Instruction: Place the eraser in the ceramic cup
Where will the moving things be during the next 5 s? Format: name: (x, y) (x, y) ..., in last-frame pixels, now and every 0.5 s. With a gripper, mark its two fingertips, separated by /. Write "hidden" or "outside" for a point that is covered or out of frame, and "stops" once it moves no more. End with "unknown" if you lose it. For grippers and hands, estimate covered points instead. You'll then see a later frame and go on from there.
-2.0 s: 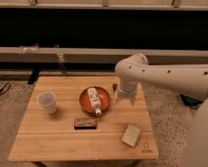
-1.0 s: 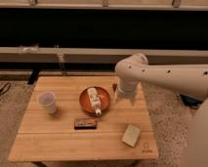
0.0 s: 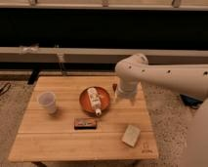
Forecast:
robot's right gripper: (132, 105)/(113, 106) (129, 106)/(111, 107) (111, 111)/(93, 118) (90, 113)/(77, 128) (83, 116)/(74, 134) (82, 116)/(73, 132) (82, 117)/(73, 132) (84, 118)/(75, 134) (85, 116)/(76, 131) (84, 120)/(79, 128) (81, 121)/(80, 123)

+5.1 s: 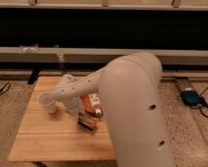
orange and black eraser: (86, 122) (76, 112) (60, 102) (45, 102) (32, 100) (30, 97) (34, 93) (37, 92) (39, 92) (41, 93) (44, 96)
robot's right gripper: (80, 120)/(79, 121) (73, 110)/(72, 111) (55, 98)/(54, 100) (32, 98)/(31, 99) (25, 97)/(24, 98) (24, 93)/(23, 94) (29, 89)/(27, 90) (33, 88)/(32, 88) (37, 87)/(31, 91) (44, 83)/(27, 95) (48, 82)/(30, 95)

